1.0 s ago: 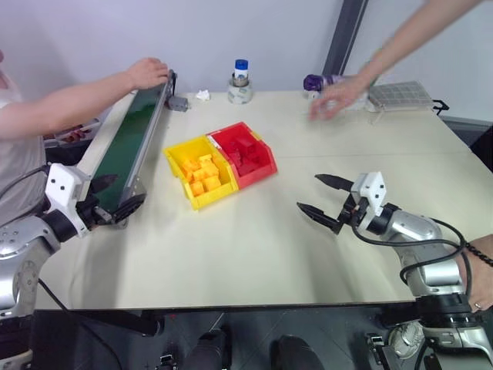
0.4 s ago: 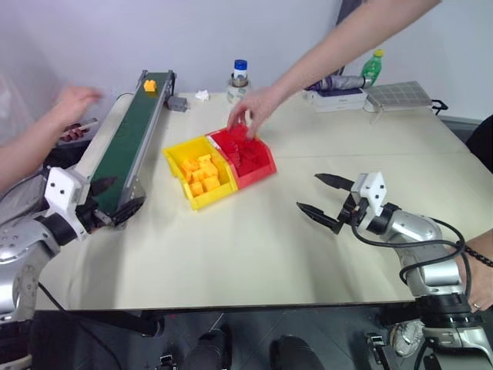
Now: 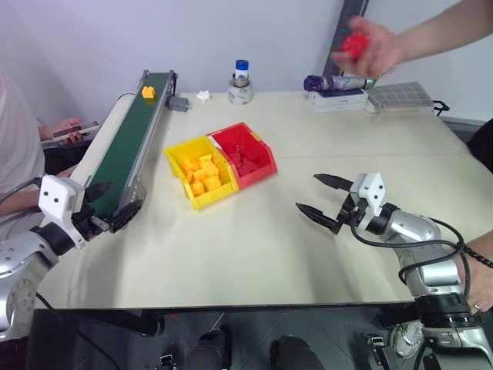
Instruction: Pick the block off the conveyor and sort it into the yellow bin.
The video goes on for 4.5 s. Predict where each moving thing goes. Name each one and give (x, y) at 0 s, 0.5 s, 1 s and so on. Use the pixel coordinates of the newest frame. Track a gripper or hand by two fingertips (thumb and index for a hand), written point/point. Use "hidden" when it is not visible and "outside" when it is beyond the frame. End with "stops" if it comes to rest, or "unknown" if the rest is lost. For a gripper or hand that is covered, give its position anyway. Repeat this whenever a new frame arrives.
yellow toy block: (149, 92) (146, 102) (139, 113) (137, 123) (135, 134) (130, 148) (120, 164) (113, 173) (123, 154) (173, 143)
smartphone: (75, 131) (71, 135) (68, 138) (70, 138) stops
left gripper: (112, 183)/(142, 200) (101, 187)/(133, 202) (92, 187)/(125, 200) (71, 193)/(108, 200) (51, 199)/(92, 200) (56, 196)/(95, 195) (83, 182)/(115, 183) (103, 170)/(129, 173) (114, 150)/(135, 150) (164, 137)/(183, 138)
person's free hand on the left: (74, 167)/(83, 167) (61, 183)/(70, 180) (60, 177)/(70, 176) (62, 179)/(71, 179) (64, 181)/(73, 183) (65, 180)/(74, 182) outside outside outside (66, 169)/(79, 167)
person's phone hand on the left: (82, 120)/(81, 136) (78, 126)/(75, 140) (75, 127)/(73, 143) (78, 128)/(75, 143) stops

